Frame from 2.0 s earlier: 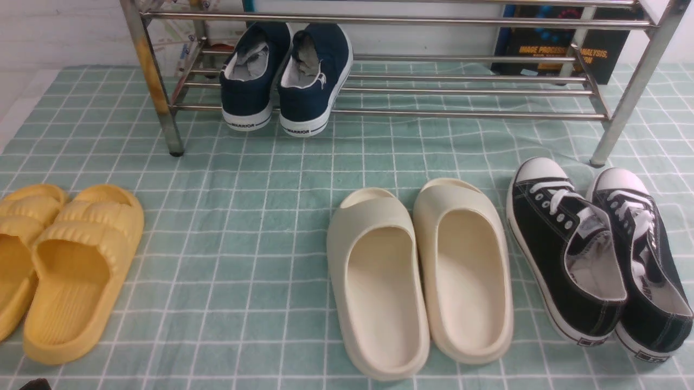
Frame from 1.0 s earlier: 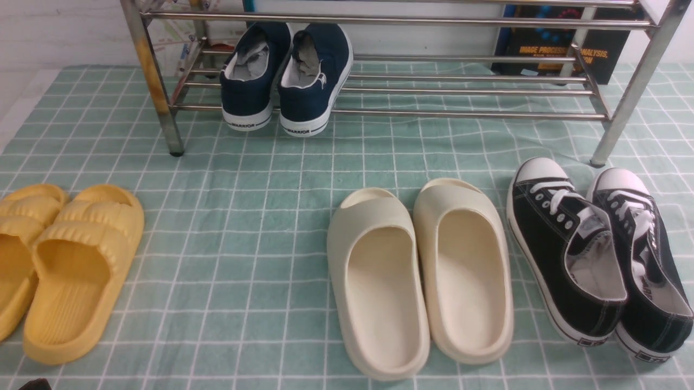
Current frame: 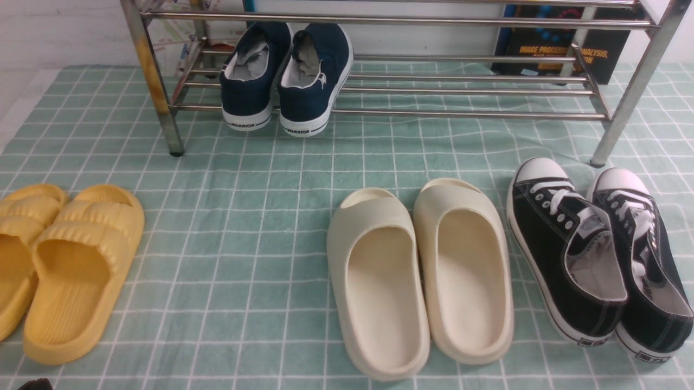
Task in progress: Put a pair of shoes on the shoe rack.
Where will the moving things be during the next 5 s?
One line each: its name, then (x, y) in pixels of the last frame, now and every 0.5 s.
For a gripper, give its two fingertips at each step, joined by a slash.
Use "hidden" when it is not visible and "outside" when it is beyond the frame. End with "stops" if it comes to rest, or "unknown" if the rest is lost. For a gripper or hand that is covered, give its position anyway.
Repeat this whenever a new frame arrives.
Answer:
black canvas sneaker: (566, 251) (566, 251) (566, 251) (550, 228) (523, 189) (496, 151) (494, 133) (518, 141) (505, 141) (494, 100) (484, 86)
cream slipper: (377, 284) (377, 284) (377, 284) (370, 284) (357, 286) (344, 287) stops
cream slipper: (464, 270) (464, 270) (464, 270) (456, 268) (443, 266) (429, 264) stops
robot's right gripper: outside (678, 267)/(679, 267) (555, 302)/(587, 286) (557, 321)/(560, 319) (537, 204)/(540, 203) (445, 177)/(447, 177) (458, 177)/(460, 176) (499, 188)/(501, 187) (501, 202)/(503, 201) (466, 139)/(467, 138) (479, 135)/(480, 134)

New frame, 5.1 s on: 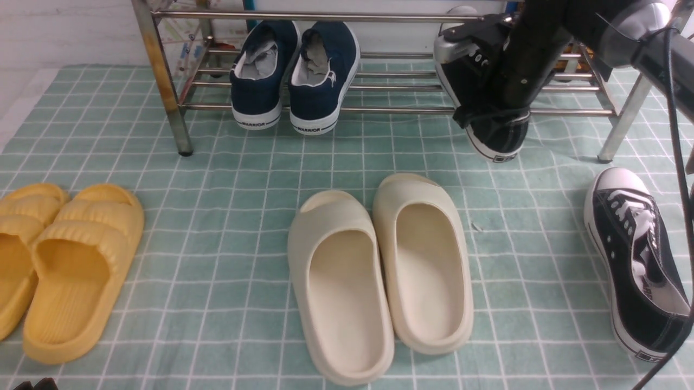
black canvas sneaker: (639, 264) (639, 264) (639, 264) (639, 264) (639, 264) (639, 264) (633, 208) (596, 127) (567, 102) (561, 93) (554, 83)
robot's right gripper: (479, 138)/(480, 137) (468, 121)/(475, 118) (484, 98)/(512, 87) (536, 100)/(560, 92) (640, 316)/(674, 306) (605, 325)/(636, 317) (628, 254)/(631, 253) (595, 180)/(597, 179) (550, 146)/(552, 145) (541, 122)/(543, 121) (527, 106)/(545, 101)

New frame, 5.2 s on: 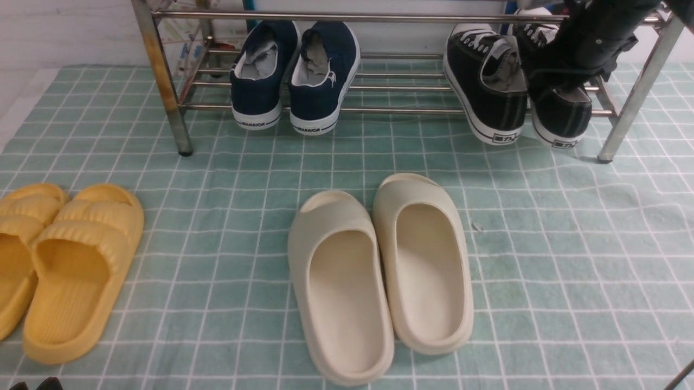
robot's right gripper: (528, 98)/(558, 90) (571, 57)/(592, 53) outside outside outside outside outside outside stops

